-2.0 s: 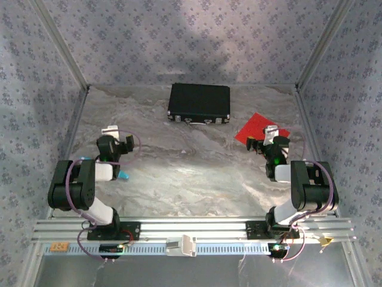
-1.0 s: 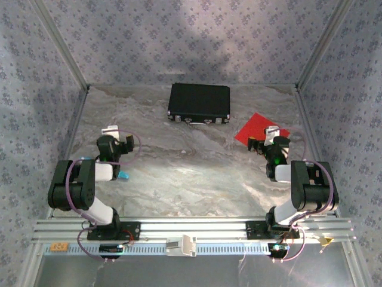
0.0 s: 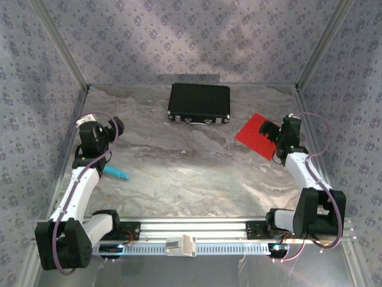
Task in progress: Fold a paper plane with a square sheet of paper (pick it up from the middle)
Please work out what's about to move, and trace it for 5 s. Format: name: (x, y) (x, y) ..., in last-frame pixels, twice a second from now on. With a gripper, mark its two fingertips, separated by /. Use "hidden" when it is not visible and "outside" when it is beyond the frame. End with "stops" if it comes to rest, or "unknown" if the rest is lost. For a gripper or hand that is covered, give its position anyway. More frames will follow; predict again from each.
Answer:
red square paper: (263, 136) (263, 136) (261, 137) (250, 143) (230, 157) (224, 158) (204, 167) (194, 167) stops
robot's left gripper: (98, 132)/(116, 120) (145, 143)/(160, 137) (161, 146)/(178, 143) (152, 140)/(170, 138) (148, 145)/(166, 142) (146, 145)/(165, 141) (141, 148)/(159, 143) (148, 154)/(165, 149) (169, 152)/(182, 151) (183, 159)/(198, 160) (181, 160)/(198, 162)
robot's right gripper: (266, 126)/(284, 137) (253, 133)/(266, 144) (249, 132)/(260, 142) (236, 144)/(247, 153) (228, 154)/(239, 161) (225, 154)/(234, 159) (202, 165)/(212, 167) (194, 161)/(203, 166) (210, 153)/(222, 159) (230, 156)/(242, 167) (227, 157)/(240, 168)

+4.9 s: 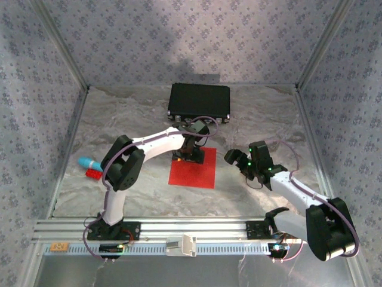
red square paper: (193, 166) (193, 166) (193, 166) (193, 166) (193, 166) (193, 165) (193, 160) (193, 156) (194, 153) (199, 157) (203, 162)
robot's left gripper: (181, 160)/(198, 162) (181, 161)/(200, 164) (180, 162)/(200, 165) (181, 163)/(201, 166) (181, 164)/(201, 167) (182, 164)/(201, 167) (183, 164)/(199, 166) (188, 162)/(196, 162) (184, 150)/(191, 147) (194, 158)/(198, 152) (196, 164)/(202, 159)
robot's right gripper: (227, 157)/(241, 168) (224, 154)/(237, 164) (225, 156)/(238, 165) (227, 156)/(240, 167) (228, 159)/(242, 170) (229, 160)/(243, 170) (230, 160)/(244, 171) (233, 160)/(247, 172) (233, 156)/(246, 168) (229, 150)/(241, 160) (227, 151)/(239, 161)

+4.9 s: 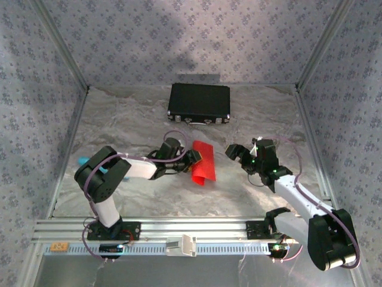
red square paper: (203, 162) (204, 164) (200, 164) (197, 165) (196, 166) (195, 166) (194, 167) (194, 167) (195, 167) (199, 169) (199, 168)
robot's left gripper: (196, 163)/(201, 158) (194, 166)/(201, 160) (188, 165)/(199, 161) (185, 164)/(195, 162) (182, 164)/(191, 163) (181, 164)/(190, 164) (181, 165)/(189, 165) (180, 165)/(189, 165) (180, 164)/(191, 164) (180, 159)/(194, 157) (186, 166)/(196, 163)
robot's right gripper: (227, 151)/(239, 161) (227, 151)/(239, 161) (226, 151)/(238, 161) (217, 156)/(228, 164) (214, 158)/(224, 165) (212, 160)/(220, 165) (209, 161)/(214, 164) (201, 164)/(203, 165) (199, 168)/(201, 169) (203, 169)/(204, 170) (203, 169)/(204, 169)

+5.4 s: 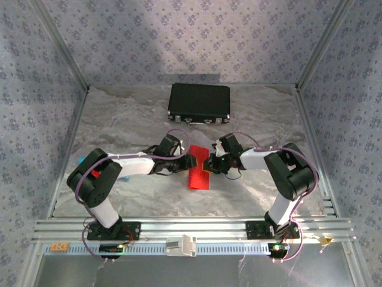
robot's right gripper: (203, 169)/(204, 169) (203, 169)/(204, 169) (211, 160)/(214, 161) (221, 163)/(224, 164) (222, 163)/(225, 164) (222, 164)/(226, 166) (222, 165)/(225, 166) (222, 165)/(225, 167) (221, 165)/(224, 167) (214, 166)/(214, 166) (207, 166)/(207, 166)

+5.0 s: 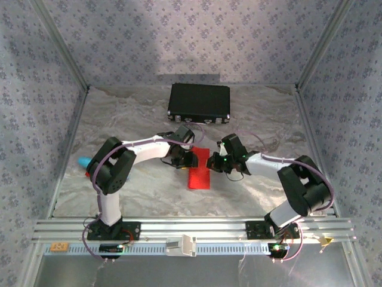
robot's left gripper: (187, 167)/(195, 167) (187, 167)/(195, 167) (188, 167)/(196, 166) (194, 153)/(196, 153) (200, 159)/(200, 159) (200, 163)/(200, 163) (197, 167)/(197, 167) (198, 161)/(198, 161) (197, 160)/(197, 160) (197, 157)/(197, 157) (195, 153)/(195, 153)

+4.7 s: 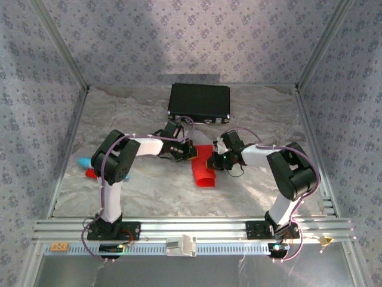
robot's left gripper: (197, 156)/(197, 156) (197, 154)/(197, 154) (199, 152)/(199, 152) (197, 150)/(197, 150) (193, 146)/(193, 146) (191, 144)/(191, 144) (199, 165)/(199, 165) (201, 168)/(201, 168) (197, 173)/(197, 173) (200, 173)/(200, 173) (198, 180)/(198, 180)

